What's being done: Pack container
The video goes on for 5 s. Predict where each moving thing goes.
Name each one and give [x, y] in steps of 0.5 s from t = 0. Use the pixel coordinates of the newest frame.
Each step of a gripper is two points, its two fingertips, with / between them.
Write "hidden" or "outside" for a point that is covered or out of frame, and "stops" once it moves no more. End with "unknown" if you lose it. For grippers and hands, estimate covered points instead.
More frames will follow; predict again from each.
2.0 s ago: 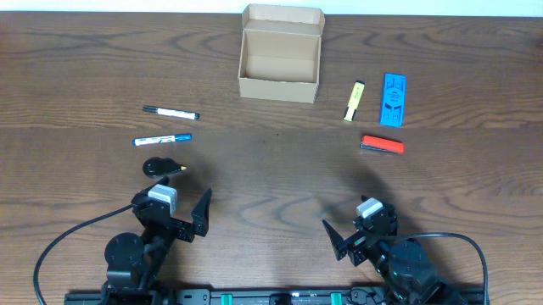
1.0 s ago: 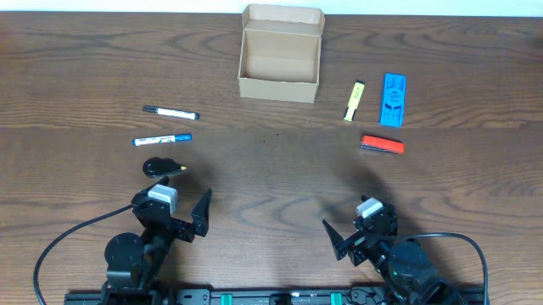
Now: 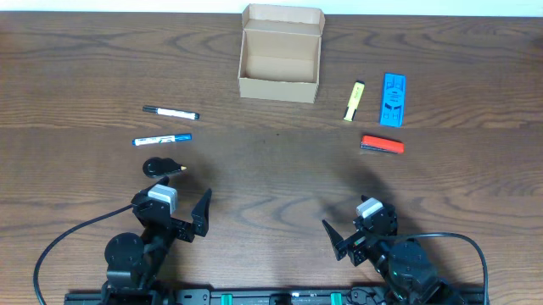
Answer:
open cardboard box: [281, 54] [281, 54] [281, 54] [281, 54] [281, 54] [280, 59] [280, 70] [274, 98] [272, 116] stops
robot's right gripper: [325, 223]/[361, 199] [326, 216]/[361, 202] [320, 195]/[356, 186] [308, 102]/[350, 98] [296, 50]/[335, 52] [312, 70]/[323, 72] [327, 84]/[327, 84] [306, 116]/[306, 116] [313, 133]/[313, 133] [303, 143]/[330, 143] [308, 125]/[336, 125]

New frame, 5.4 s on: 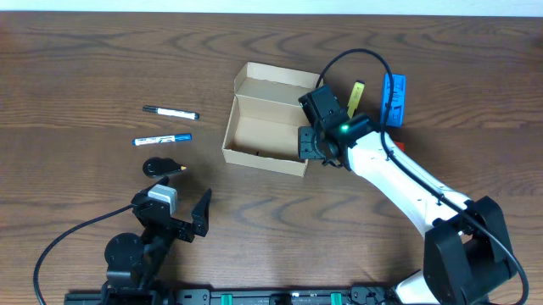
blue rectangular eraser: [393, 100] [393, 100] [393, 100] [393, 100] [393, 100] [393, 100] [393, 100] [393, 100] [394, 100] [395, 100] [353, 94]
robot's right gripper: [303, 145]/[325, 145] [307, 138]/[314, 138] [309, 135]/[324, 135] [334, 102]/[360, 102] [402, 97]/[431, 105] [392, 98]/[423, 107] [383, 95]/[412, 104] [381, 99]/[408, 106] [381, 101]/[405, 108] [385, 105]/[400, 109] [390, 61]/[408, 64]

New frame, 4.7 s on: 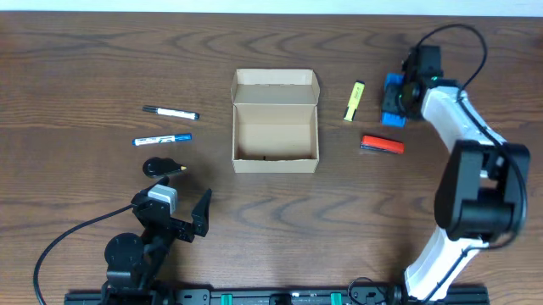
blue rectangular eraser: [395, 100] [325, 90] [271, 122] [269, 146] [275, 152] stops
robot's right gripper: [387, 102]/[403, 106] [343, 67]/[361, 63] [274, 141]/[280, 125] [274, 153]/[277, 138] [273, 157]/[277, 132] [287, 114]/[303, 89] [365, 101]/[391, 92] [365, 141]/[389, 128] [362, 152]/[386, 136] [364, 153]/[380, 144] [371, 151]/[376, 149]

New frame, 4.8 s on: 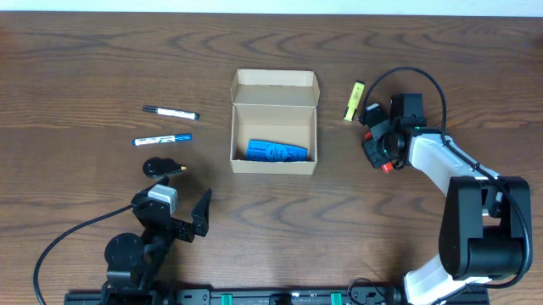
red stapler: [378, 152] [373, 124] [322, 107] [311, 121] [303, 133] [305, 139] stops
robot's right gripper: [370, 149]/[375, 146] [367, 119]/[372, 118] [311, 102]/[317, 100] [298, 122]/[305, 122] [303, 121]/[309, 122] [301, 121]/[319, 123] [298, 122]/[321, 123] [337, 119]/[364, 123] [344, 130]/[371, 132] [338, 131]/[366, 132] [350, 146]/[383, 146]

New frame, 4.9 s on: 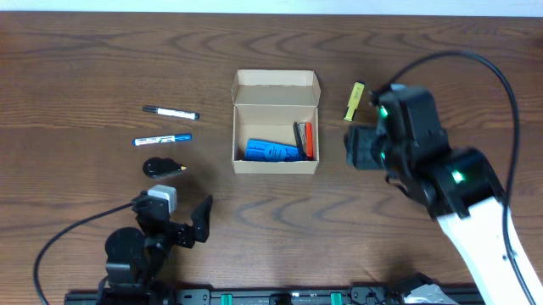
black correction tape dispenser: [163, 167] hidden hidden hidden hidden [163, 167] [163, 167] [164, 167] [165, 168] [167, 168] [170, 154]
robot's left gripper: [172, 188]/[210, 198] [146, 149]/[191, 152] [154, 146]/[197, 147] [155, 148]/[197, 148] [139, 163]/[178, 144] [142, 174]/[170, 145] [150, 177]/[176, 149] [150, 186]/[172, 158] [153, 177]/[167, 159] [155, 173]/[165, 161] [152, 155]/[164, 142]
robot's right gripper: [347, 137]/[377, 138] [349, 168]/[396, 168] stops

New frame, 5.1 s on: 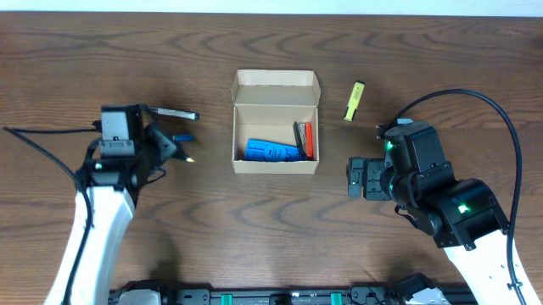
black correction tape dispenser: [171, 150] [230, 118] [265, 123] [265, 130] [266, 137] [265, 139] [256, 145] stops
robot's left gripper: [156, 149]/[168, 137] [217, 107]/[233, 100] [253, 119]/[266, 109] [258, 137]/[268, 124] [254, 141]/[263, 128] [253, 143]/[262, 130] [249, 152]/[262, 133] [256, 142]/[265, 131] [234, 125]/[250, 124] [211, 142]/[230, 151] [193, 137]/[218, 150]
robot's right gripper: [349, 169]/[396, 168] [349, 169]/[396, 168] [349, 169]/[396, 168] [349, 169]/[396, 168] [349, 169]/[396, 168] [349, 169]/[396, 168] [349, 169]/[396, 168] [349, 169]/[396, 168] [349, 169]/[396, 169] [347, 163]/[393, 163] [360, 126]/[397, 139]

